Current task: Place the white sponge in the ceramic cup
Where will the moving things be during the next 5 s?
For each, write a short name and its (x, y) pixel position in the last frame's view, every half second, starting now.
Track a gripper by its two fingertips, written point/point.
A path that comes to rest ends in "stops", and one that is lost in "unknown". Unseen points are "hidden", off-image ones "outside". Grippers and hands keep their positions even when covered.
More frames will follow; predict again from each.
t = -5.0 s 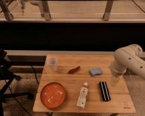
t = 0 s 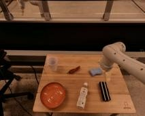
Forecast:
robot's right gripper: (106, 80)/(96, 63) (106, 80)/(96, 63) (105, 79)/(94, 63) (105, 80)/(93, 64) (104, 79)/(93, 65) (104, 79)/(92, 65) (102, 79)/(90, 66) (101, 79)/(89, 67) (100, 80)/(88, 68) (100, 80)/(87, 68) (99, 80)/(87, 69)

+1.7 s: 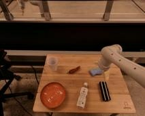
robot's right gripper: (105, 79)/(93, 64) (104, 79)/(92, 65) (103, 79)/(91, 65) (102, 79)/(89, 66) (100, 80)/(88, 67) (100, 80)/(87, 68) (99, 80)/(87, 68) (99, 80)/(86, 69) (99, 80)/(86, 69) (98, 80)/(86, 69) (95, 79)/(86, 71)

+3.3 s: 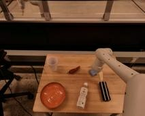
robot's right gripper: (99, 80)/(87, 69) (99, 80)/(86, 69) (98, 80)/(85, 69) (97, 79)/(86, 70) (94, 78)/(88, 73) (92, 75)/(91, 74) (91, 73)/(90, 73) (91, 73)/(90, 72) (95, 76)/(88, 70) (94, 74)/(89, 71) (92, 72)/(91, 72)

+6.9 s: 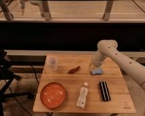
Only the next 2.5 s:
robot's right gripper: (92, 71)/(87, 67) (97, 72)/(86, 62) (95, 71)/(86, 60) (95, 71)/(87, 60) (97, 71)/(90, 61) (99, 74)/(92, 64)

